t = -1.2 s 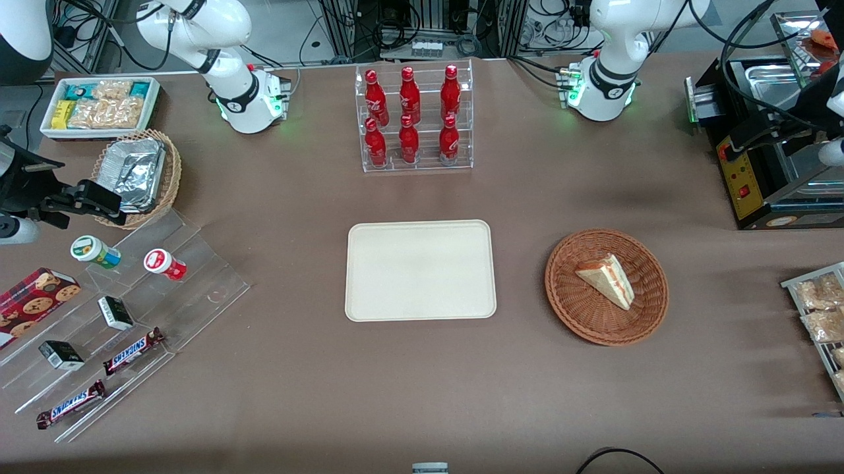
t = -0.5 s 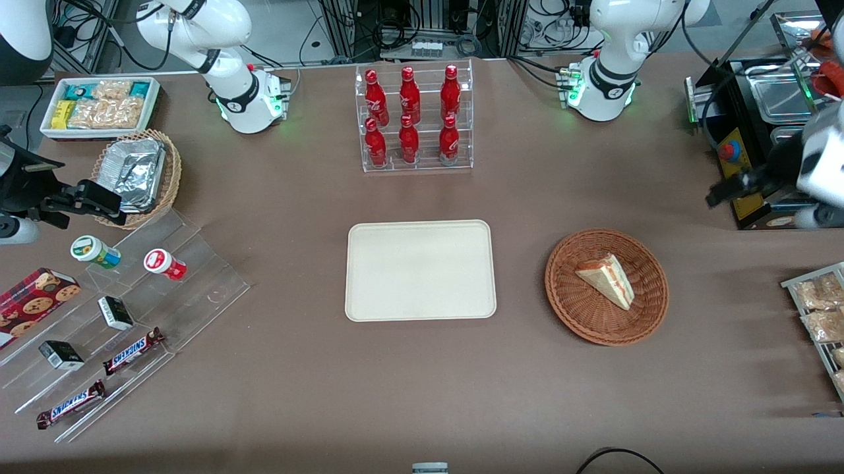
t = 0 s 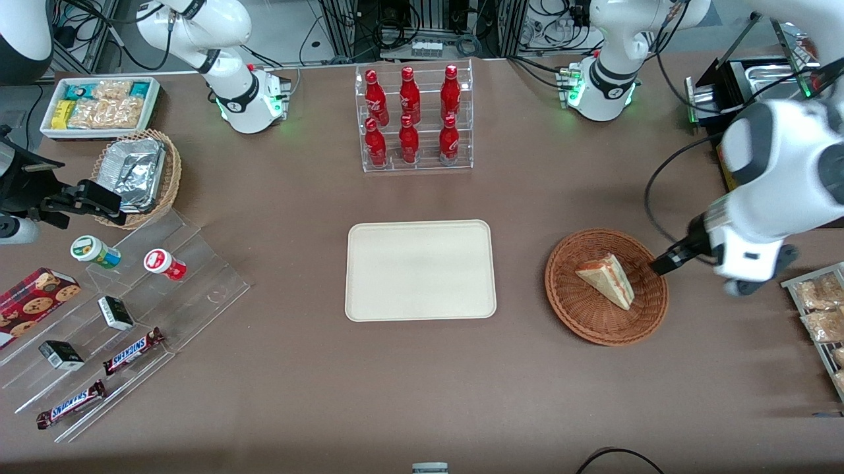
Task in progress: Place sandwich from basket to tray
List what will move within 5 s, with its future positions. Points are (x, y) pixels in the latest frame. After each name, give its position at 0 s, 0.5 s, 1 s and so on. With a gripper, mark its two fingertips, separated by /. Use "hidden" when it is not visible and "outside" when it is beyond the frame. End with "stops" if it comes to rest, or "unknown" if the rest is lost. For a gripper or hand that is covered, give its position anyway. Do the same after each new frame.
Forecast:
triangular sandwich: (607, 280) (607, 280) (607, 280) (606, 280) (577, 273) (548, 266) (506, 267) (457, 274) (425, 277) stops
right gripper: (719, 273)/(725, 284) (682, 277)/(691, 282) (646, 282)/(656, 279) (610, 287)/(622, 276) (575, 276)/(591, 268) (540, 266)/(560, 260) (497, 266)/(518, 262) (448, 271)/(468, 270) (415, 275)/(435, 275) (427, 265)/(450, 264) (510, 244)/(535, 244)

